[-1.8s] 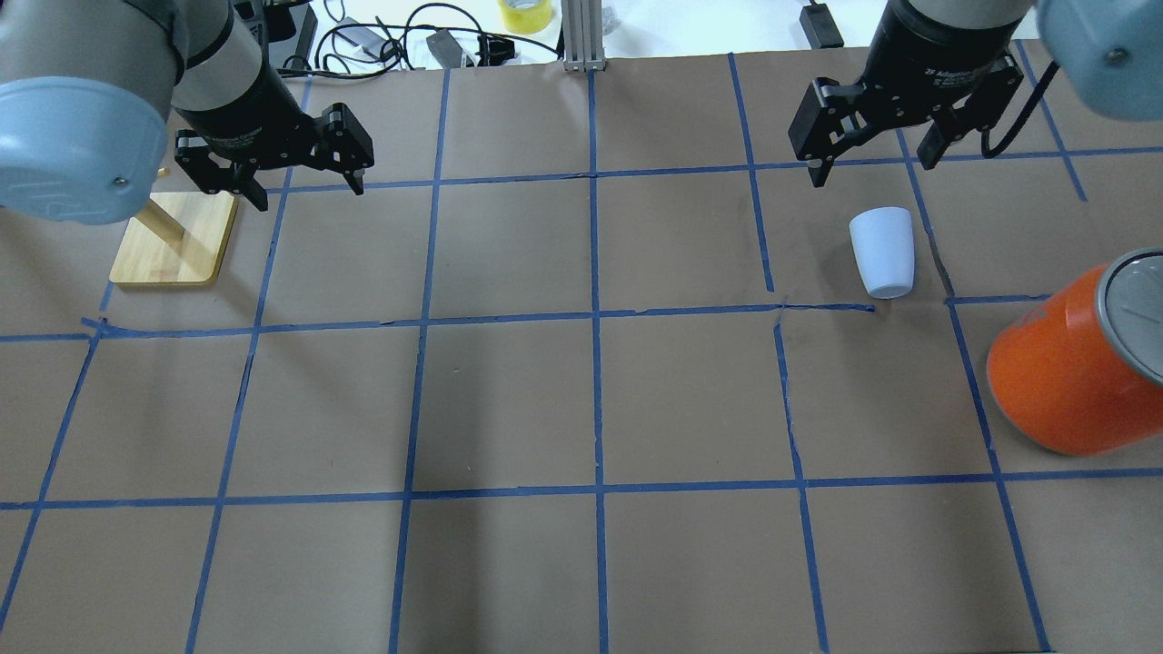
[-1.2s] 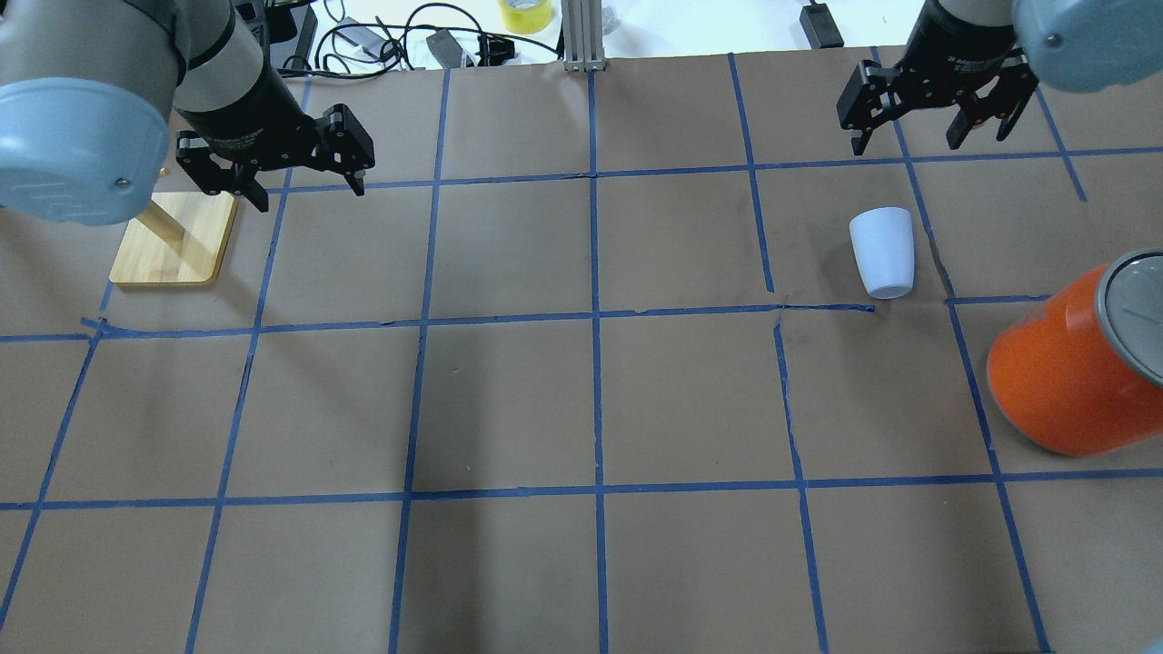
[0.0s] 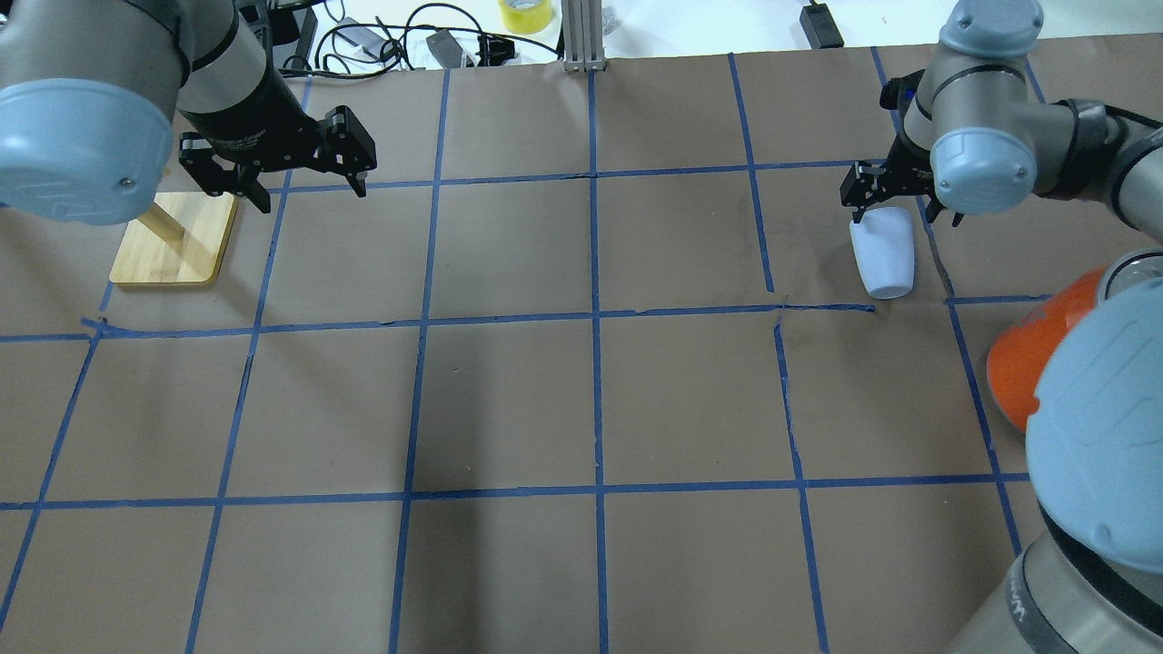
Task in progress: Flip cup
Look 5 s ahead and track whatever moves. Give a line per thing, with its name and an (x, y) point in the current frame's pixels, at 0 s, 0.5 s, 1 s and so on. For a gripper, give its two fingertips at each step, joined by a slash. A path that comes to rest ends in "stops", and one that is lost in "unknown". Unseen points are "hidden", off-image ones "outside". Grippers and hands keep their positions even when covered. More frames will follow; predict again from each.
pale blue cup: (883, 253) (883, 253) (883, 253) (883, 253) (883, 253) (881, 244) (856, 229) (730, 232) (620, 272) hidden hidden
robot's right gripper: (860, 215)/(928, 215) (852, 232)/(917, 230) (847, 245)/(910, 242) (851, 237)/(912, 232) (851, 232)/(912, 227) (853, 234)/(908, 229) (825, 206)/(881, 197) (686, 212)/(737, 190) (569, 262)/(612, 227) (531, 295)/(550, 244) (531, 312)/(534, 260)

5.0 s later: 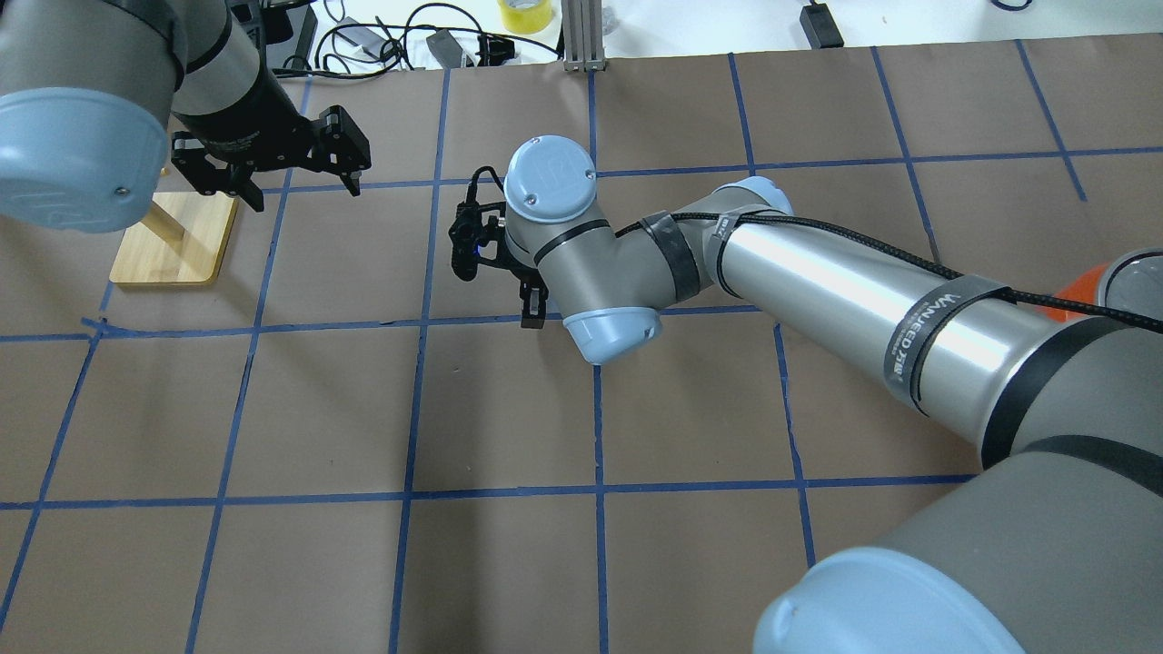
pale blue cup: hidden hidden (554, 294) (554, 294) (554, 294) (554, 294) (554, 294) (554, 294) (556, 294) (537, 277) (494, 241)
robot's left gripper: (266, 204)/(353, 189) (267, 205)/(354, 190) (268, 207)/(355, 192) (268, 210)/(354, 195) (296, 224)/(378, 206) (390, 255)/(455, 232) (459, 273)/(516, 246) (501, 282)/(552, 254) (525, 291)/(571, 263) (542, 278)/(558, 267) (506, 215)/(510, 213)
robot's right gripper: (531, 310)/(535, 258) (526, 318)/(527, 267) (532, 324)/(533, 264) (575, 292)/(588, 232) (689, 256)/(730, 203) (786, 209)/(858, 167) (837, 194)/(930, 166) (849, 195)/(951, 178) (849, 202)/(951, 187) (847, 173)/(950, 160) (846, 174)/(949, 161)

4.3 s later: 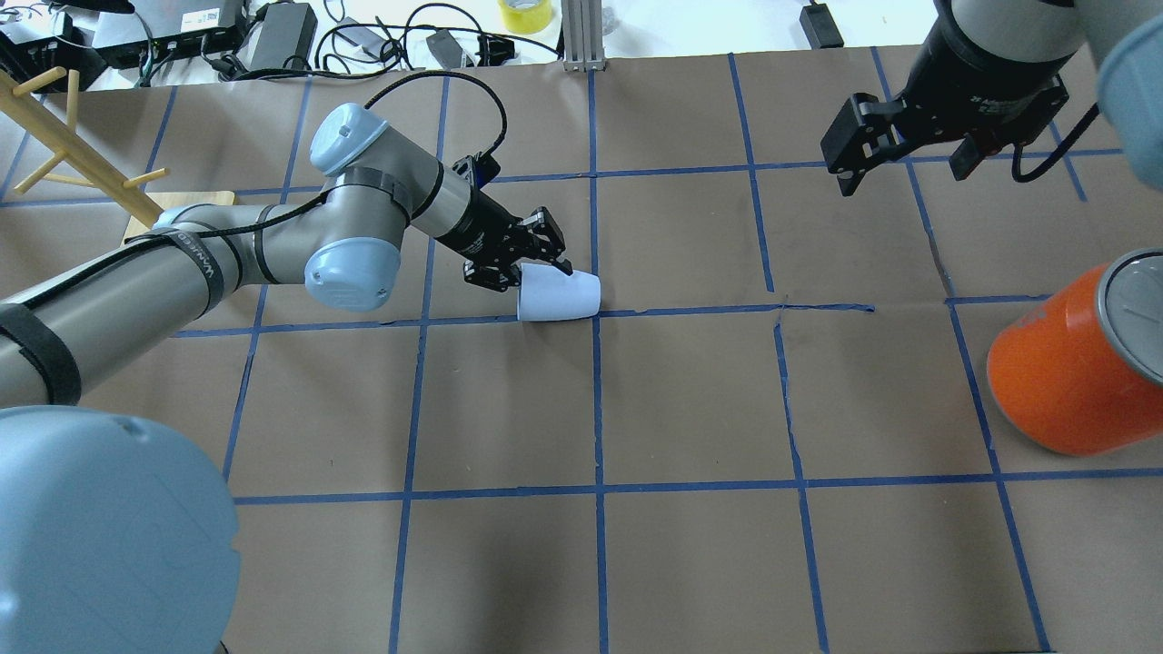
pale blue cup: (558, 294) (514, 258) (470, 222) (382, 179) (350, 180) (342, 205) (344, 220) stops
robot's left gripper: (539, 288)/(570, 267) (517, 249)/(531, 242) (481, 186)/(485, 184) (395, 144)/(400, 145) (363, 155)/(367, 155) (358, 178)/(362, 178) (360, 192)/(364, 192) (350, 196)/(375, 197) (298, 177)/(367, 177) (240, 185)/(326, 179) (226, 209)/(319, 201)

